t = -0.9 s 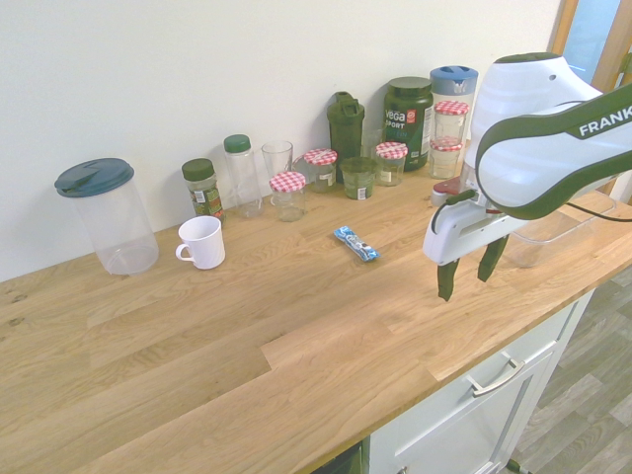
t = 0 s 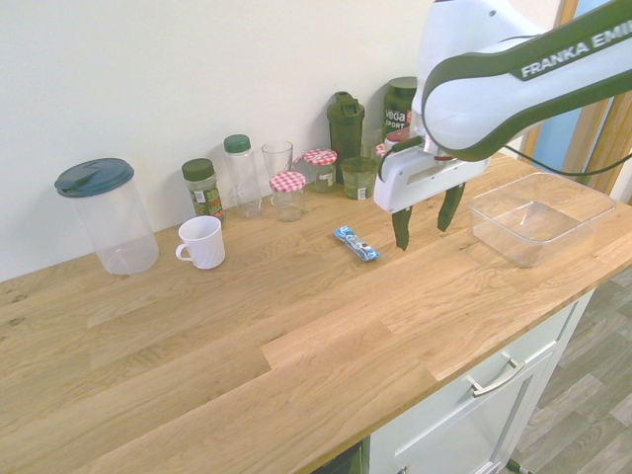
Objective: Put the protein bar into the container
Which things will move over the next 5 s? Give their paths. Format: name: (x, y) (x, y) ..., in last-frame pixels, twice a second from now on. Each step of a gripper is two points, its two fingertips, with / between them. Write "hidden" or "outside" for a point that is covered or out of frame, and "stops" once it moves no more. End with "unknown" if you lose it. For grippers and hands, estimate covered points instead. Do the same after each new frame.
blue protein bar: (355, 244) (355, 244) (355, 244) (355, 244) (355, 244) (355, 244) (356, 244) (360, 243) (417, 223) (475, 204) (523, 187)
robot gripper: (403, 249)/(441, 230) (373, 255)/(409, 237) (364, 257)/(399, 240) (355, 259)/(391, 242) (351, 260)/(387, 244) (352, 260)/(382, 246) (357, 258)/(375, 249) (364, 255)/(375, 249) (422, 237)/(434, 232) (480, 219)/(493, 215) (529, 204)/(543, 201)

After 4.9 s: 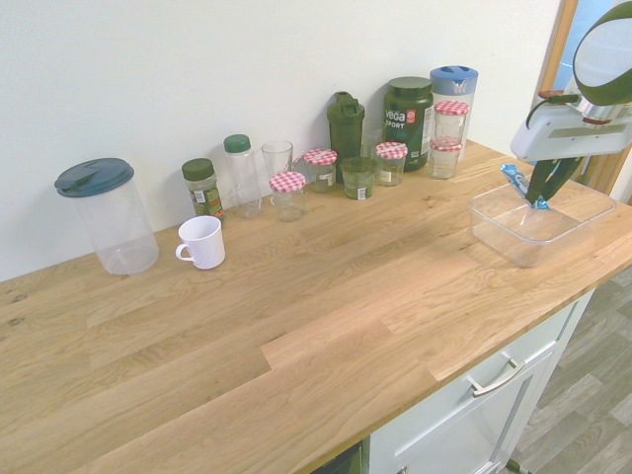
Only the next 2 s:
blue protein bar: (524, 187) (517, 190) (516, 197) (519, 205) (521, 212)
robot gripper: (530, 203)/(544, 200) (522, 205)/(534, 203) (521, 211)/(532, 209) (523, 219)/(534, 217) (524, 227)/(536, 225)

